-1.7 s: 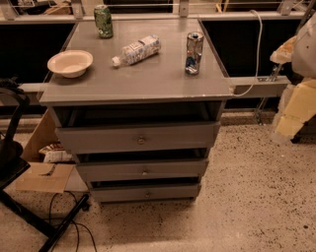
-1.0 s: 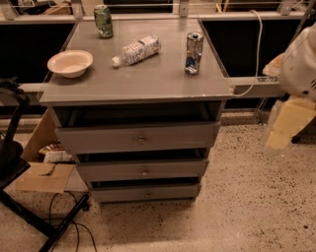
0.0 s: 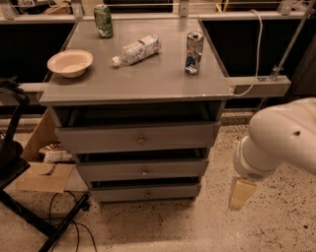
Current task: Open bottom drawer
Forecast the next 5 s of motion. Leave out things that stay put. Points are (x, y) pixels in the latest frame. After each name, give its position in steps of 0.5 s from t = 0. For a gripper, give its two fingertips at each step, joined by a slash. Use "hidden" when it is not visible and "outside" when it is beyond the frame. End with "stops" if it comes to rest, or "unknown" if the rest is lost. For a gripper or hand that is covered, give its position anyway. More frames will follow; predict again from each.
robot gripper with yellow fingers: (234, 209)/(236, 145) (227, 217)/(229, 158) (224, 220)/(227, 162) (208, 226)/(211, 174) (197, 226)/(200, 179) (193, 225)/(194, 181) (190, 226)/(191, 183) (183, 224)/(182, 184) (174, 221)/(171, 184) (166, 219)/(164, 183) (161, 215)/(159, 181)

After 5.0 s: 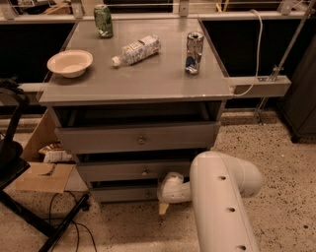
gray wooden drawer with knob: (146, 187) (146, 187) (146, 190) (146, 190) (146, 192) (146, 193) (146, 194) stops
robot gripper with yellow fingers: (161, 215)/(159, 181) (163, 206)/(162, 184) (167, 198)/(167, 192) (167, 199)/(167, 193) (168, 200)/(167, 195) (168, 202)/(167, 197) (168, 203)/(168, 198) (168, 203)/(168, 199) (169, 204)/(168, 200) stops

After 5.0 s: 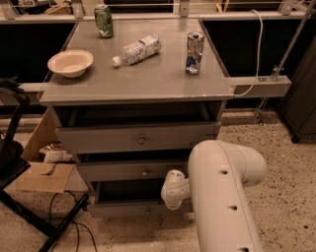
gray wooden drawer with knob: (147, 196) (147, 197) (147, 197) (147, 197) (147, 198) (147, 198) (147, 198) (147, 199) (147, 202) (147, 205) (147, 207)
robot gripper with yellow fingers: (170, 206)/(169, 201) (171, 206)/(170, 202) (171, 207)/(171, 203) (171, 208)/(171, 203) (172, 210)/(171, 203) (173, 223)/(171, 194) (175, 229)/(172, 193) (176, 229)/(174, 201) (178, 226)/(176, 210) (179, 225)/(178, 216) (180, 227)/(179, 220)

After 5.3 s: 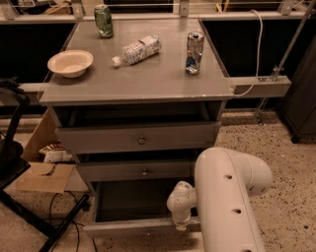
gray wooden drawer with knob: (147, 208) (147, 209) (148, 212) (148, 212) (148, 212) (148, 212) (148, 212) (148, 215) (148, 218) stops
robot gripper with yellow fingers: (181, 229)/(180, 221) (182, 232)/(180, 224) (183, 235)/(181, 227) (183, 236)/(181, 227) (183, 237)/(181, 226) (183, 245)/(181, 221) (183, 250)/(181, 214) (185, 250)/(183, 225) (188, 250)/(186, 237) (188, 250)/(187, 240) (189, 250)/(188, 243)

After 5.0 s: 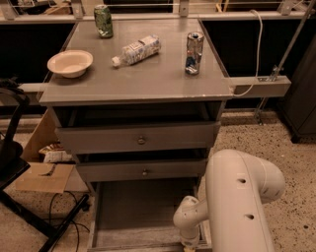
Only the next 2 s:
robot gripper with yellow fingers: (189, 250)/(188, 243) (188, 250)/(187, 236) (191, 250)/(189, 232) (194, 250)/(191, 237) (193, 250)/(190, 250)

